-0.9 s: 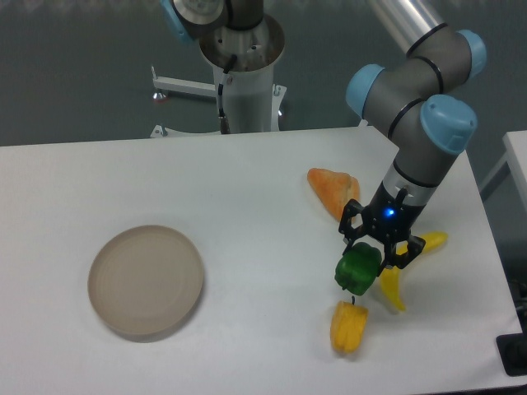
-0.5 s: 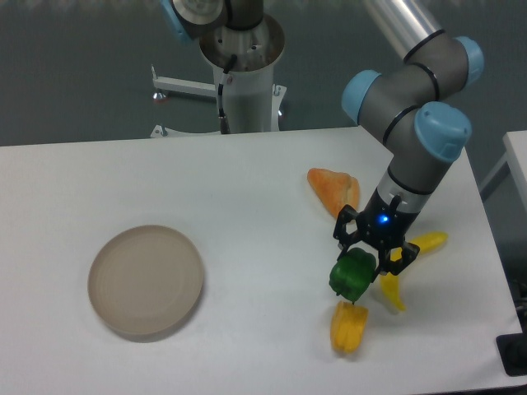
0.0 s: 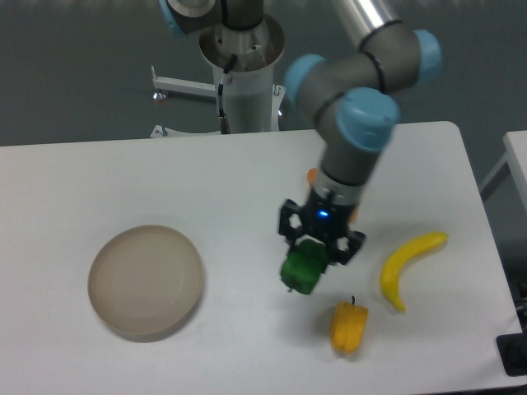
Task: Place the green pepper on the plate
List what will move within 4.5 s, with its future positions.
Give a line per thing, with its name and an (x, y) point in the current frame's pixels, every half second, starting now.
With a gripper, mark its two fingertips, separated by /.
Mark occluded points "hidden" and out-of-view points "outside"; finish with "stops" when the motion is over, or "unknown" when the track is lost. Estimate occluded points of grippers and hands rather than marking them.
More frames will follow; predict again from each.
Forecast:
green bell pepper: (304, 266) (215, 253) (151, 261) (130, 274) (128, 278) (127, 280) (131, 279) stops
gripper: (306, 266)/(289, 257) (222, 239)/(203, 233) (153, 259)/(135, 254) (139, 276)/(124, 268) (139, 279)/(125, 269) (140, 279)/(126, 269) (150, 283)/(119, 261) (172, 281)/(133, 258) (245, 283)/(202, 264) (333, 269)/(290, 249)

